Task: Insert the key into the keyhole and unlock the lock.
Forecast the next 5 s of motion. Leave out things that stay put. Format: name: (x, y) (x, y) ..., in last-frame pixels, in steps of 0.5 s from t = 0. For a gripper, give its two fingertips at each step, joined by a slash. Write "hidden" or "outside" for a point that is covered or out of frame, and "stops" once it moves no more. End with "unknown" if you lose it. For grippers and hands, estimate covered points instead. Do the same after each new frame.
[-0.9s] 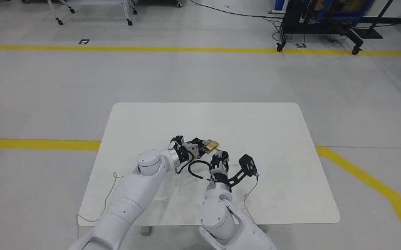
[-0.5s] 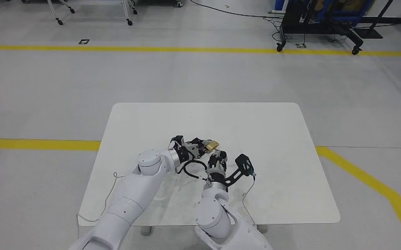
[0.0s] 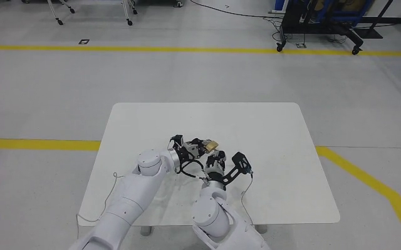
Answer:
brass padlock: (210, 145) (210, 146) (205, 137) (206, 134) (207, 137) (207, 140) (208, 140) (208, 142) (209, 139) (210, 142) (211, 142)
small silver key: (216, 151) (215, 151) (211, 143) (211, 141) (211, 142) (212, 143) (212, 144) (213, 145) (213, 145) (214, 148) (214, 149)
robot's left gripper: (213, 142)/(213, 142) (213, 142)/(213, 141) (207, 132)/(207, 132) (209, 129)/(209, 129) (211, 136)/(211, 136) (211, 137)/(211, 136) (211, 136)/(211, 136) (213, 139)/(213, 139) (211, 132)/(211, 132) (215, 137)/(215, 137) (214, 137)/(214, 137)
robot's right gripper: (217, 151)/(217, 151) (214, 149)/(217, 153) (211, 140)/(224, 165) (214, 144)/(210, 169) (211, 152)/(211, 153) (210, 147)/(210, 148) (212, 149)/(211, 149) (214, 143)/(214, 143) (217, 144)/(212, 157) (219, 142)/(213, 153) (217, 144)/(212, 153)

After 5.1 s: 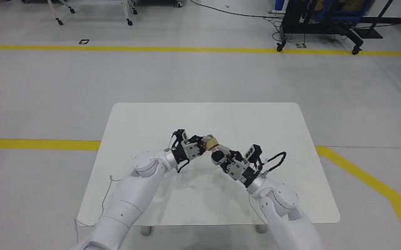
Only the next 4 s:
brass padlock: (211, 142) (211, 141) (210, 140) (208, 141) (203, 141) (199, 143) stops
small silver key: (214, 149) (214, 148) (213, 147) (212, 149) (203, 150) (198, 152) (203, 151) stops
robot's left gripper: (214, 137)/(214, 137) (214, 136)/(214, 136) (215, 135)/(215, 135) (213, 132)/(213, 132) (210, 131)/(210, 130) (203, 126)/(203, 126) (202, 139)/(204, 137) (197, 142)/(209, 131) (180, 116)/(185, 128)
robot's right gripper: (218, 144)/(213, 153) (213, 147)/(212, 148) (213, 146)/(212, 147) (210, 149)/(210, 149) (215, 147)/(211, 153) (257, 140)/(231, 165) (261, 142)/(237, 166) (261, 142)/(237, 166) (346, 122)/(291, 132)

